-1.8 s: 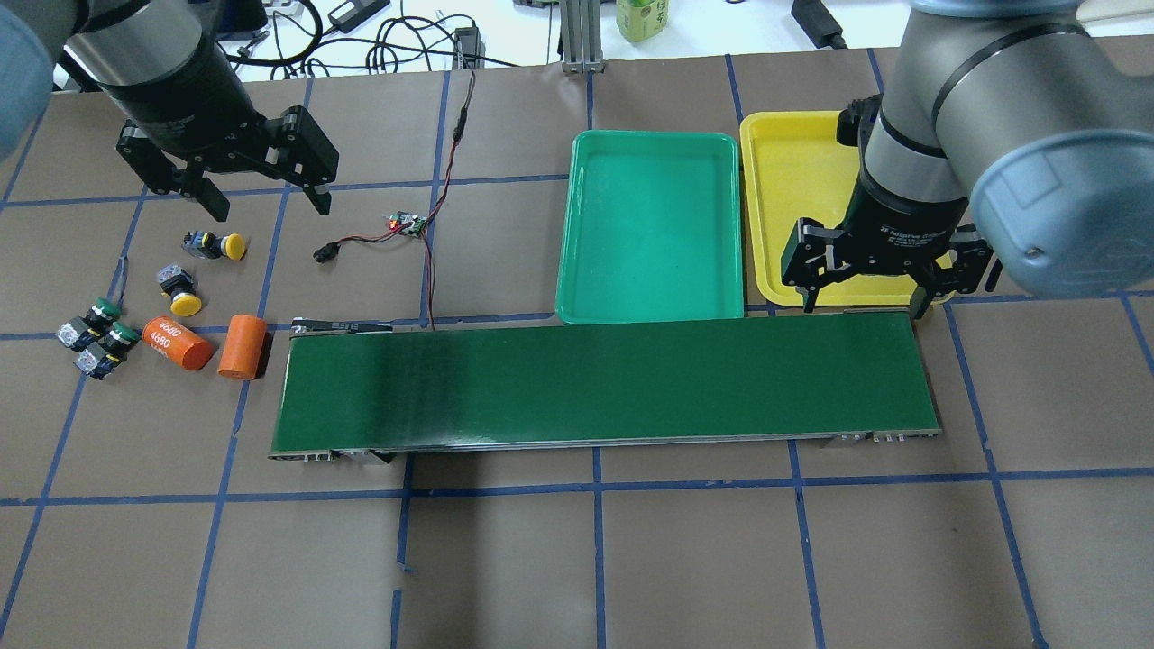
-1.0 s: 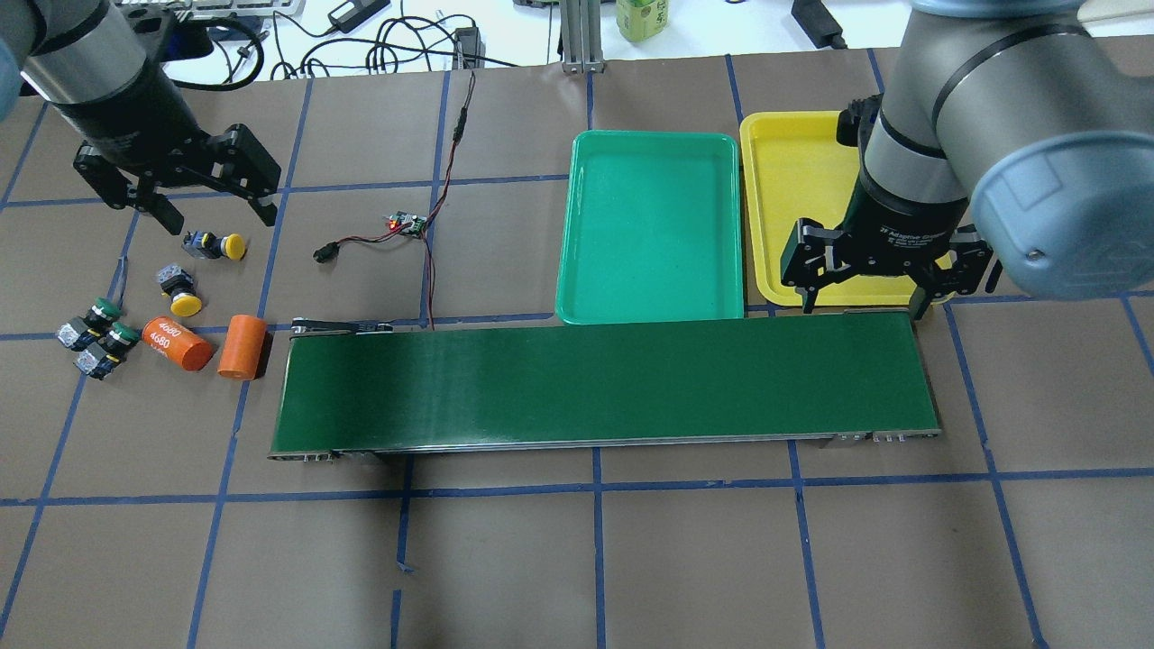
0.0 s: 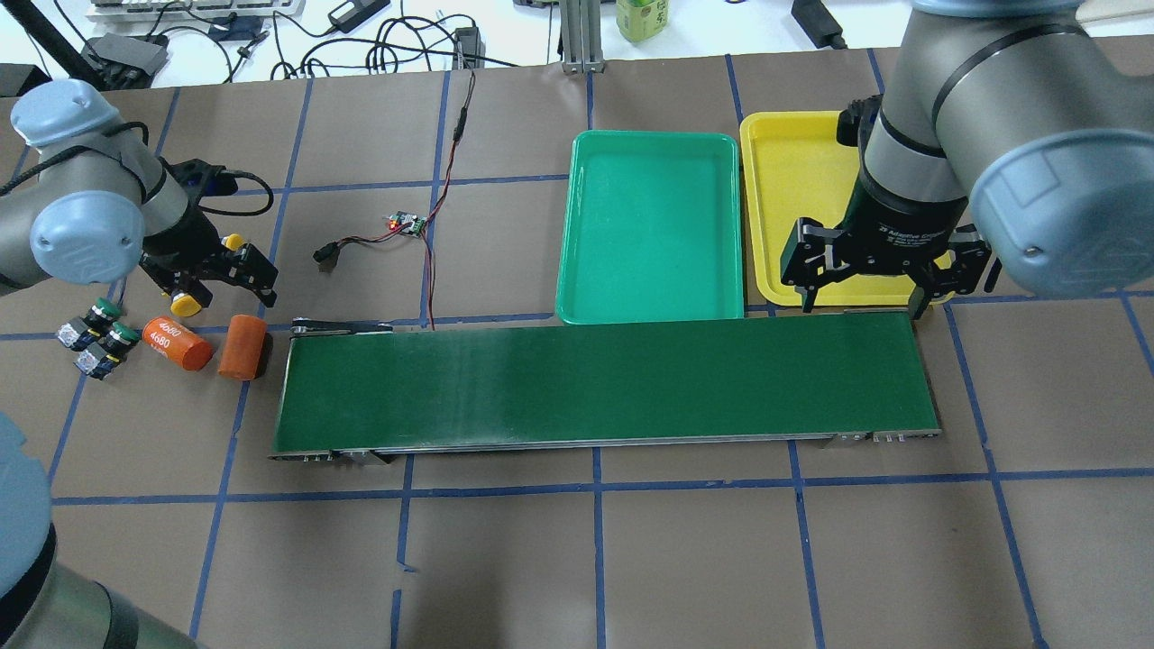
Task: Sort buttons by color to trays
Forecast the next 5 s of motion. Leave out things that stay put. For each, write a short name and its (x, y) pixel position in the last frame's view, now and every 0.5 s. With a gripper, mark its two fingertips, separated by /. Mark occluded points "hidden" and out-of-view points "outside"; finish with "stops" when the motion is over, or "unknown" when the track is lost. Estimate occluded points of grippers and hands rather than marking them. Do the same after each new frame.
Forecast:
plain orange cylinder: (242, 346) (242, 346) (244, 344) (246, 342) (265, 347) (317, 366) (367, 383) (382, 382) (395, 381) (409, 380) (424, 380)
robot's left gripper: (213, 304)/(271, 304) (220, 334)/(274, 338) (233, 342)/(269, 345) (228, 323)/(255, 333) (283, 328)/(303, 352) (359, 351)/(368, 384) (363, 356)/(370, 406) (300, 322)/(320, 384) (170, 304)/(210, 346) (133, 302)/(182, 330) (144, 304)/(172, 346)
robot's right gripper: (810, 304)/(907, 311) (809, 309)/(906, 315) (807, 315)/(903, 321) (807, 315)/(904, 321) (808, 316)/(904, 323) (807, 321)/(903, 328) (810, 322)/(906, 328) (810, 325)/(906, 331) (810, 330)/(906, 336) stops

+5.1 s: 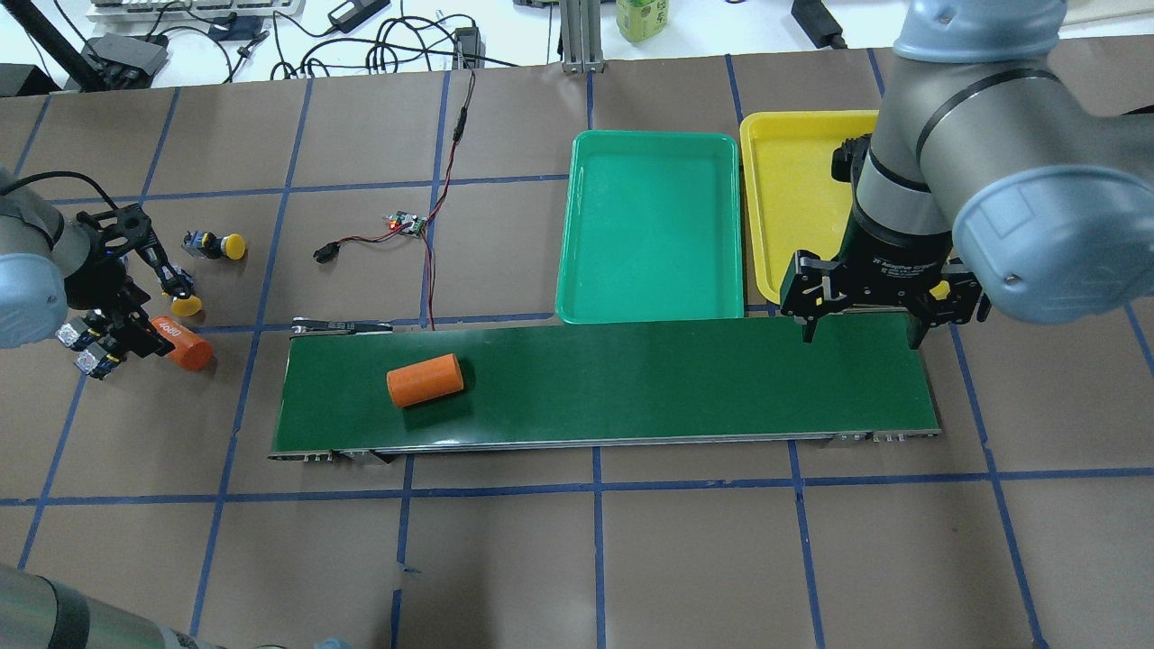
plain orange cylinder: (426, 380) (439, 379) (453, 379) (466, 378) (480, 377) (495, 377) (509, 377) (524, 376) (540, 375) (556, 375) (571, 374)
orange cylinder marked 4680: (179, 343) (179, 343) (179, 343) (182, 338) (181, 343) (177, 351) (177, 353) (173, 343) (199, 327) (271, 321) (331, 357)
robot's left gripper: (146, 305)/(169, 350) (151, 325)/(153, 378) (159, 323)/(152, 379) (163, 313)/(153, 370) (185, 307)/(169, 365) (193, 316)/(175, 374) (198, 322)/(182, 376) (189, 331)/(181, 363) (195, 317)/(190, 350) (295, 308)/(294, 342) (360, 346)/(360, 381)

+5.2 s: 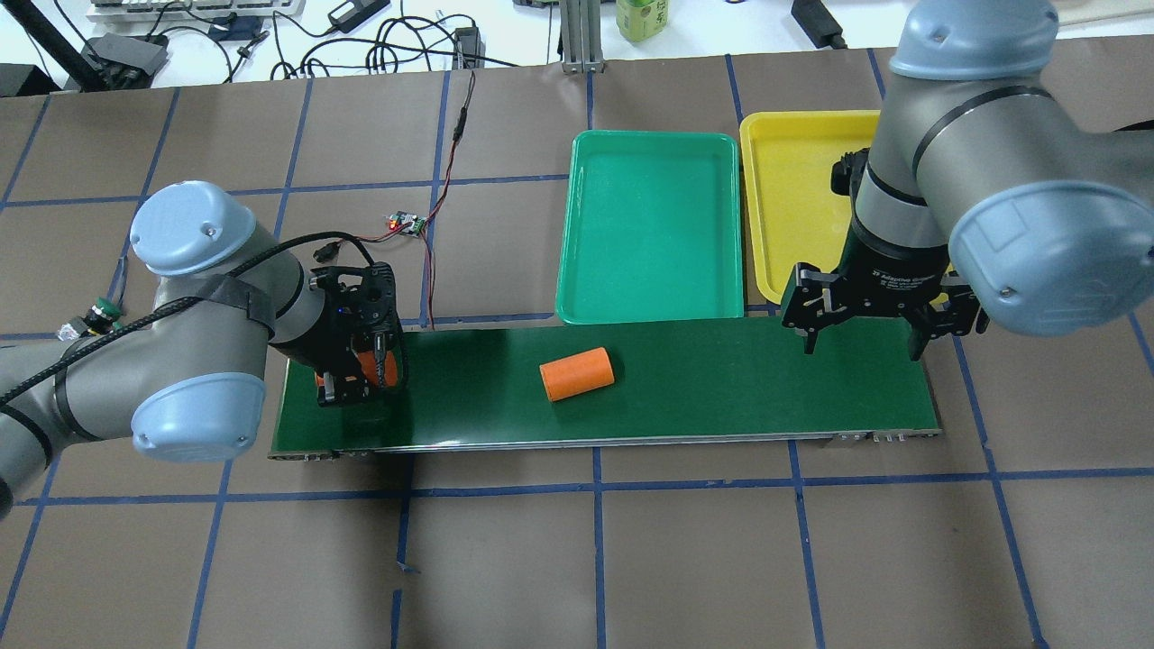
plain orange cylinder: (577, 373) (592, 373) (607, 373) (622, 371) (638, 371) (653, 370) (669, 370) (683, 370) (696, 368) (710, 368) (722, 368)
orange cylinder marked 4680: (357, 371) (379, 377) (400, 380) (416, 380) (431, 379) (446, 379) (461, 377) (474, 377) (488, 377) (501, 377) (514, 375)
yellow push button: hidden hidden (180, 288) (180, 288) (180, 288) (180, 288) (179, 288) (175, 288) (172, 293) (237, 335) (317, 381)
robot's left gripper: (372, 355)/(373, 391) (356, 318)/(363, 385) (233, 267)/(248, 327) (150, 243)/(175, 290) (155, 252)/(181, 291) (165, 265)/(189, 302) (170, 274)/(193, 310) (170, 278)/(189, 308) (157, 288)/(185, 313) (217, 332)/(262, 346) (297, 385)/(350, 386)

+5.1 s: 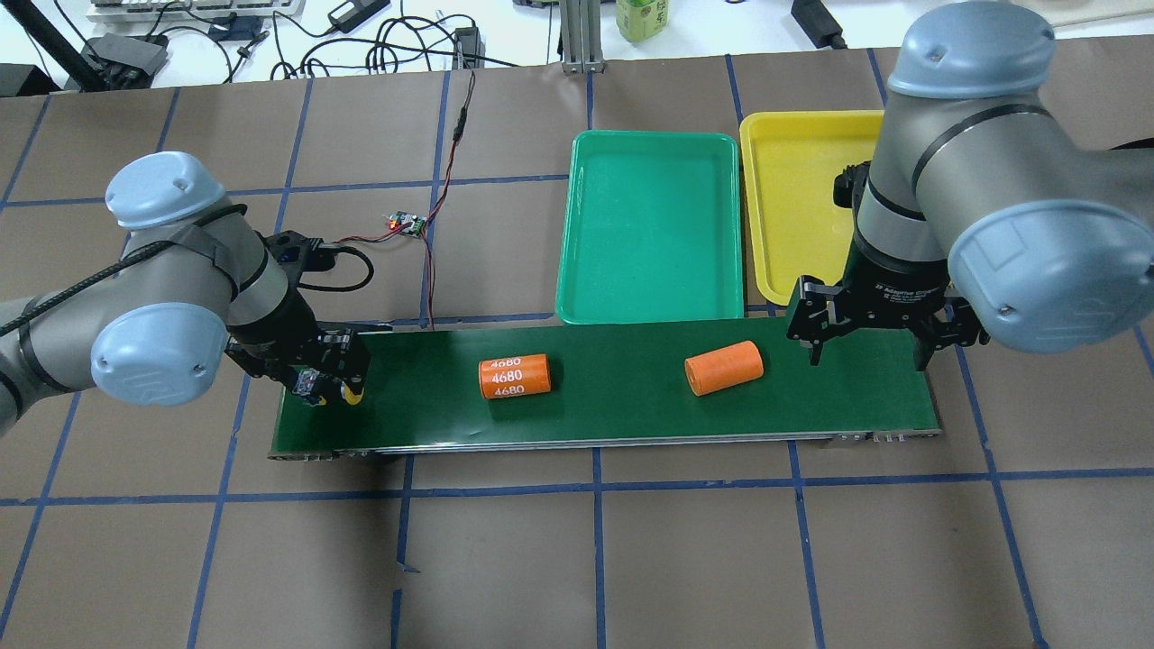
plain orange cylinder: (723, 368) (737, 367) (750, 366) (763, 366) (776, 366) (790, 365) (803, 364) (818, 363) (831, 362) (845, 361) (859, 361)
orange cylinder marked 4680: (516, 375) (528, 375) (541, 375) (554, 375) (567, 375) (580, 374) (592, 373) (607, 372) (621, 371) (635, 371) (648, 370)
yellow push button: (328, 388) (346, 382) (363, 378) (376, 377) (388, 377) (401, 377) (414, 377) (427, 376) (440, 375) (454, 375) (468, 374)
yellow push button: hidden hidden hidden hidden (215, 243) (215, 243) (215, 243) (213, 245) (223, 255) (274, 304) (320, 359)
robot's left gripper: (305, 388)/(359, 388) (323, 377)/(384, 374) (303, 336)/(371, 335) (213, 246)/(279, 248) (181, 217)/(238, 221) (185, 230)/(238, 236) (183, 236)/(235, 242) (189, 244)/(238, 249) (194, 254)/(240, 254) (248, 305)/(302, 301) (301, 374)/(357, 369)
robot's right gripper: (817, 357)/(913, 362) (818, 355)/(913, 360) (818, 352)/(913, 357) (817, 351)/(912, 356) (815, 349)/(910, 355) (812, 331)/(906, 337) (808, 312)/(902, 318) (792, 285)/(883, 293) stops

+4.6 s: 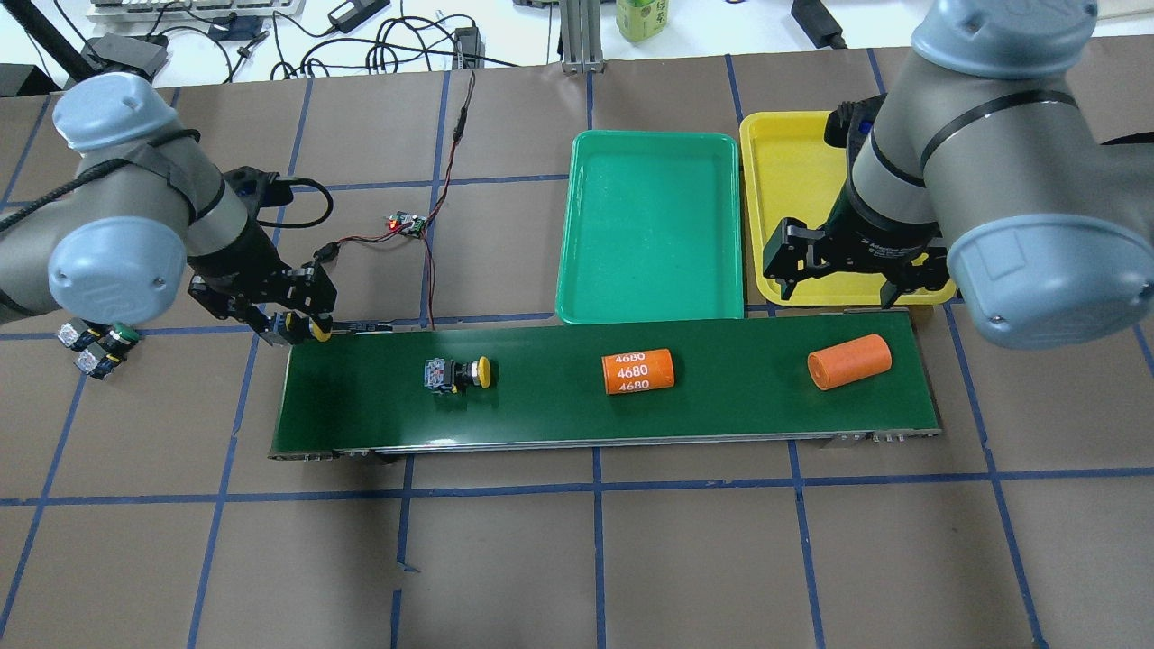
plain orange cylinder: (849, 361) (864, 361) (879, 359) (896, 359) (912, 357) (939, 351) (968, 344) (990, 339) stops
orange cylinder marked 4680: (638, 371) (653, 370) (667, 370) (684, 370) (698, 368) (714, 367) (729, 367) (744, 366) (759, 366) (773, 364) (789, 364)
yellow push button: (458, 375) (472, 373) (487, 373) (502, 373) (516, 372) (531, 371) (546, 370) (560, 370) (575, 370) (589, 370) (604, 369)
yellow push button: (298, 326) (330, 373) (342, 376) (356, 375) (370, 375) (385, 374) (400, 374) (414, 373) (429, 373) (443, 371) (458, 371)
green push button: (106, 350) hidden (106, 350) (106, 350) (106, 350) (106, 350) (106, 350) (106, 350) (106, 350) (99, 352) (196, 362)
robot's left gripper: (271, 331)/(326, 327) (306, 381)/(361, 376) (284, 352)/(353, 344) (223, 301)/(294, 291) (117, 296)/(180, 293) (73, 305)/(127, 318) (81, 326)/(128, 342) (97, 338)/(142, 356) (103, 348)/(139, 365) (103, 352)/(126, 362) (173, 347)/(201, 351)
robot's right gripper: (788, 291)/(879, 299) (789, 289)/(880, 298) (791, 292)/(882, 300) (792, 294)/(883, 302) (791, 295)/(882, 303) (791, 295)/(882, 304) (790, 287)/(882, 296) (790, 279)/(882, 288) (792, 275)/(883, 304) (766, 282)/(840, 345) (730, 294)/(781, 367)

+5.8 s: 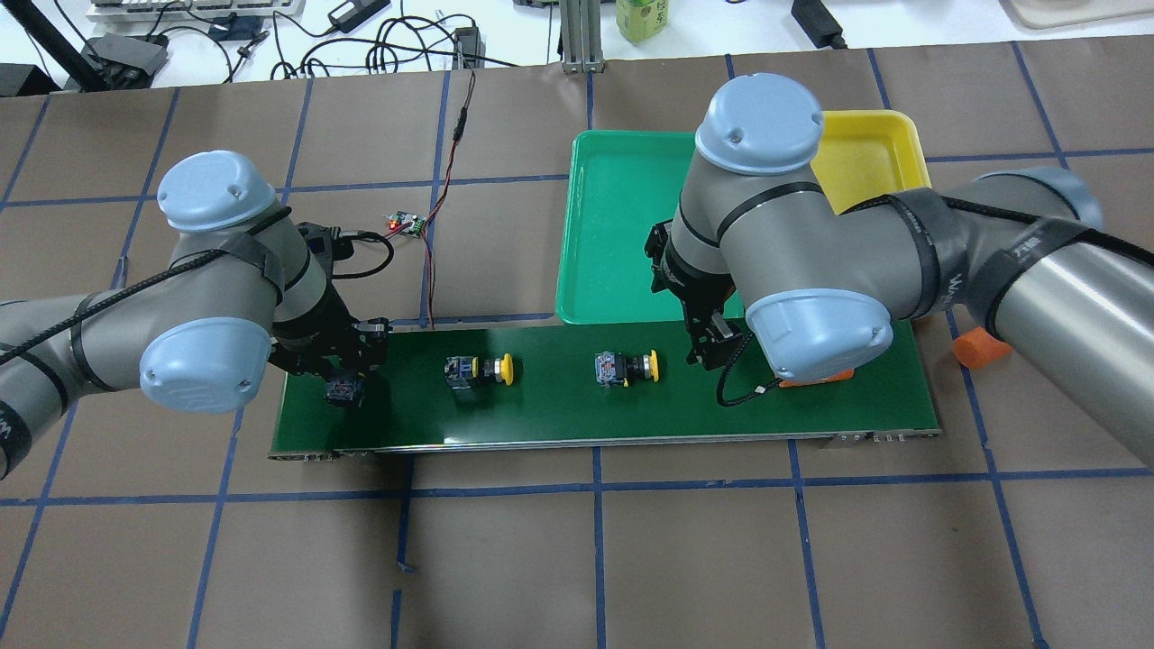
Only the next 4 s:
orange cylinder marked 4680: (813, 364) (830, 362) (842, 362) (856, 361) (870, 361) (883, 360) (898, 359) (915, 360) (939, 364)
yellow push button: (626, 368) (640, 368) (654, 368) (666, 369) (701, 330) (778, 256) (843, 212) (842, 229) (842, 229)
yellow push button: (480, 371) (494, 370) (507, 370) (521, 370) (534, 370) (547, 369) (560, 368) (573, 368) (588, 366)
green push button: (348, 379) (372, 388) (384, 389) (398, 389) (412, 389) (425, 389) (437, 387) (451, 386) (466, 384)
green push button: hidden hidden hidden (88, 324) (88, 324) (88, 324) (86, 324) (89, 321) (122, 306)
robot's left gripper: (339, 380)/(372, 376) (340, 387)/(394, 376) (254, 327)/(324, 309) (123, 288)/(190, 276) (65, 279)/(121, 284) (53, 296)/(95, 318) (70, 308)/(104, 336) (79, 317)/(95, 329) (94, 304)/(116, 311)
robot's right gripper: (664, 291)/(696, 356) (652, 309)/(683, 370) (649, 323)/(679, 381) (654, 350)/(678, 394) (672, 340)/(688, 366) (781, 231)/(801, 254) (842, 191)/(864, 211) (841, 176)/(882, 215) (807, 180)/(864, 228)

